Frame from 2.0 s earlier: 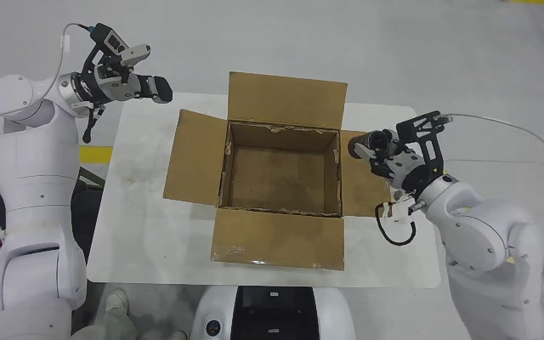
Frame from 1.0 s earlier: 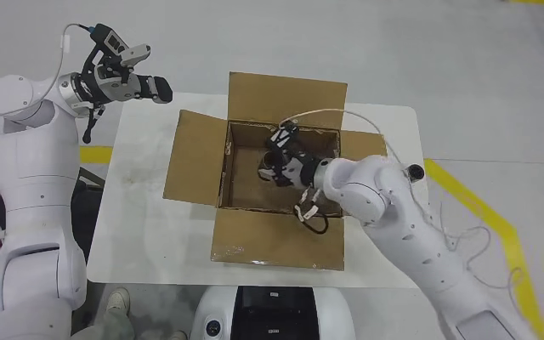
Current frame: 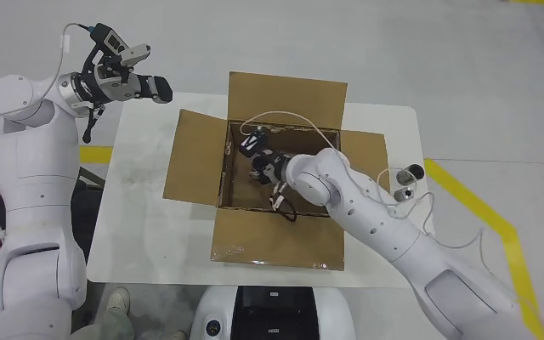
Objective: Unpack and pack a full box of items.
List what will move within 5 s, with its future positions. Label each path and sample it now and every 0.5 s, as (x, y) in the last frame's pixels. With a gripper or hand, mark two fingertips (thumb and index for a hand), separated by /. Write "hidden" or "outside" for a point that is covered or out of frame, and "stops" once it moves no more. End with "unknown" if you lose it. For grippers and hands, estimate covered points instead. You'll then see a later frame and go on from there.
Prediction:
robot's right gripper: (250, 174)/(264, 159) (250, 176)/(264, 162) (247, 181)/(267, 160) (239, 181)/(262, 157) (233, 179)/(259, 148) (266, 163)/(301, 132) (323, 155)/(368, 129) (374, 161)/(423, 148) (395, 184)/(439, 182) (393, 197)/(433, 197) (385, 201)/(425, 202)

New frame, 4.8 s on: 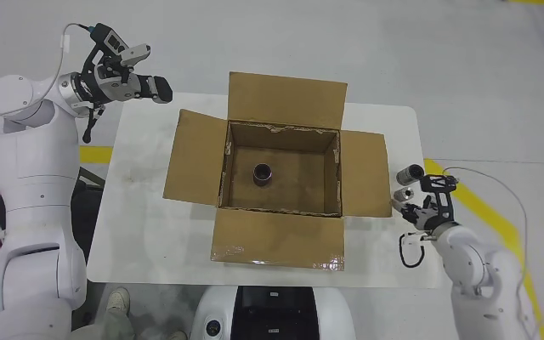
small silver metal socket: (403, 195) (403, 195) (403, 195) (402, 194) (403, 195) (406, 197) (410, 197) (416, 178) (387, 161) (340, 155) (304, 154)
robot's right gripper: (388, 201)/(428, 202) (386, 198)/(427, 202) (383, 195)/(422, 200) (389, 189)/(409, 192) (396, 194)/(407, 196) (398, 197)/(408, 199) (404, 194)/(414, 197) (410, 173)/(420, 176) (388, 154)/(398, 156) (335, 153)/(343, 153) (294, 154)/(304, 151)

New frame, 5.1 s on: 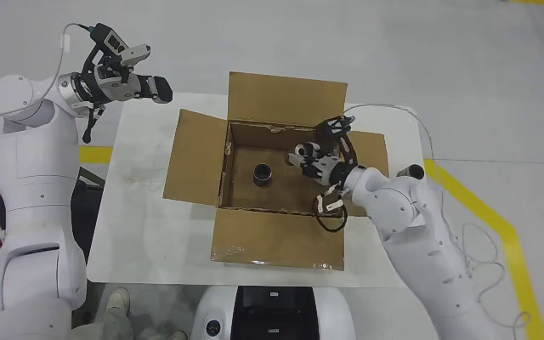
small silver metal socket: (298, 154) (286, 156) (286, 160) (286, 167) (284, 171) (281, 174) (280, 175) (281, 175) hidden (281, 175) (281, 175)
robot's right gripper: (289, 156)/(299, 152) (279, 158)/(289, 152) (279, 161)/(289, 155) (280, 168)/(289, 162) (278, 173)/(287, 167) (274, 175)/(282, 169) (268, 181)/(288, 166) (263, 184)/(287, 161) (258, 175)/(290, 146) (287, 155)/(327, 129) (336, 148)/(382, 126)

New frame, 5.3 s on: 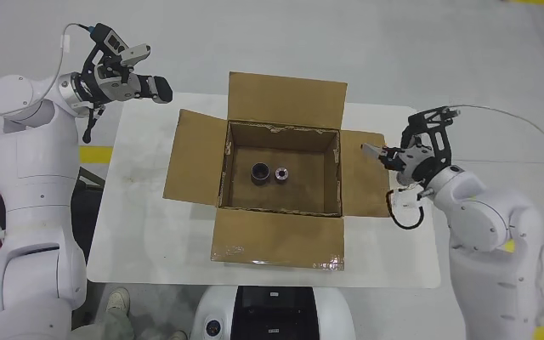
grooved metal cylindrical sleeve: (410, 174) (410, 174) hidden (410, 174) (410, 174) (410, 174) (410, 174) (410, 174) (411, 172) (415, 159) (420, 137)
robot's right gripper: (359, 147)/(406, 133) (377, 153)/(425, 145) (364, 161)/(413, 145) (367, 160)/(415, 145) (404, 164)/(452, 161) (399, 174)/(444, 174) (393, 178)/(435, 179) (392, 174)/(428, 175) (400, 172)/(417, 172) (404, 159)/(421, 159) (410, 135)/(428, 135)

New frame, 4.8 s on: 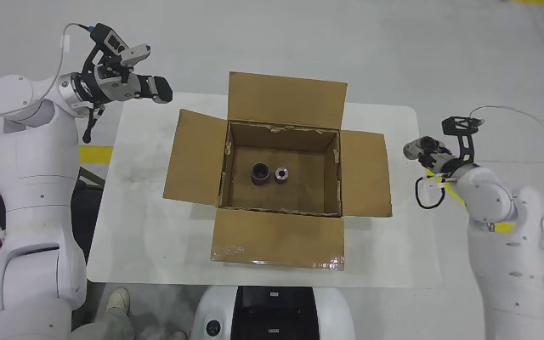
grooved metal cylindrical sleeve: (419, 147) (404, 135) (367, 143) (342, 154) (330, 160) (311, 163) (302, 163) (301, 166) (301, 171) (300, 174) (299, 177)
robot's right gripper: (409, 146)/(426, 146) (401, 127)/(418, 125) (351, 147)/(366, 140) (326, 162)/(342, 150) (326, 162)/(342, 150) (294, 174)/(309, 161) (289, 167)/(304, 157) (294, 167)/(310, 159) (292, 176)/(307, 166) (285, 182)/(305, 167) (276, 183)/(308, 154)

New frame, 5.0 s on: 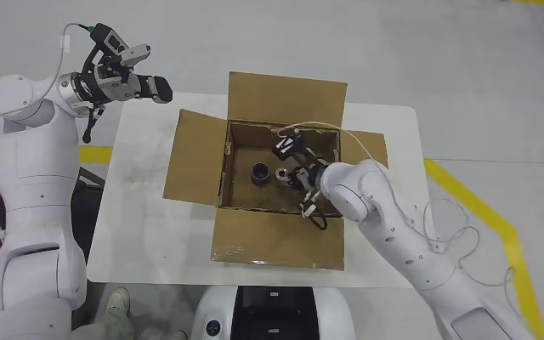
robot's right gripper: (276, 183)/(308, 154) (265, 179)/(300, 145) (289, 169)/(322, 143) (338, 158)/(365, 148) (366, 161)/(387, 157) (365, 161)/(386, 158) (365, 161)/(386, 158) (378, 153)/(391, 160) (383, 152)/(393, 166) (387, 159)/(386, 178) (406, 150)/(384, 172)

